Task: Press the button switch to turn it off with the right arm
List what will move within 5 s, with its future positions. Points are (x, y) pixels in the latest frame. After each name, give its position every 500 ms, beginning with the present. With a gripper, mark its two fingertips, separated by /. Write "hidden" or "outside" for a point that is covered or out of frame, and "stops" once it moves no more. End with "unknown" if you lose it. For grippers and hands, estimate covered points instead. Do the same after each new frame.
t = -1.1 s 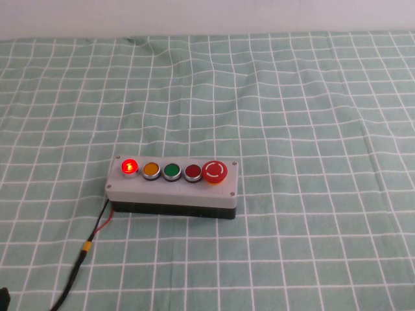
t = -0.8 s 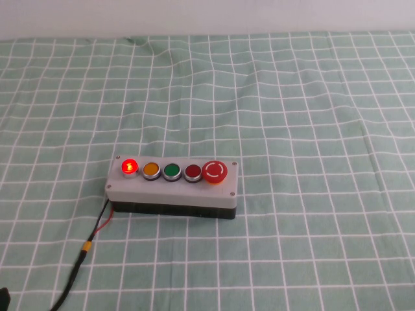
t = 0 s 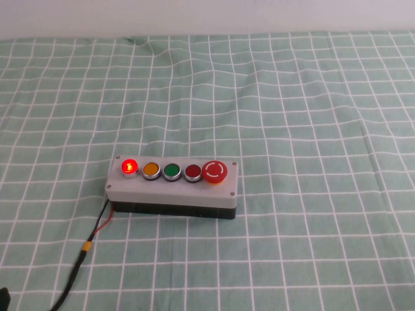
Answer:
robot's right gripper: outside outside outside outside outside (296, 83)/(296, 83) (167, 131)/(167, 131) (116, 133)/(116, 133) (122, 162)/(122, 162) (121, 73)/(121, 73) outside

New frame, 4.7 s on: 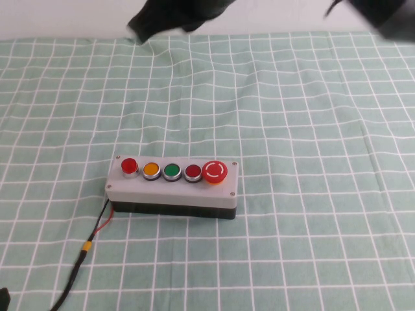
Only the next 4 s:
robot's right gripper: (162, 19)/(162, 19) (233, 24)/(233, 24) (359, 177)/(359, 177) outside outside outside outside outside outside

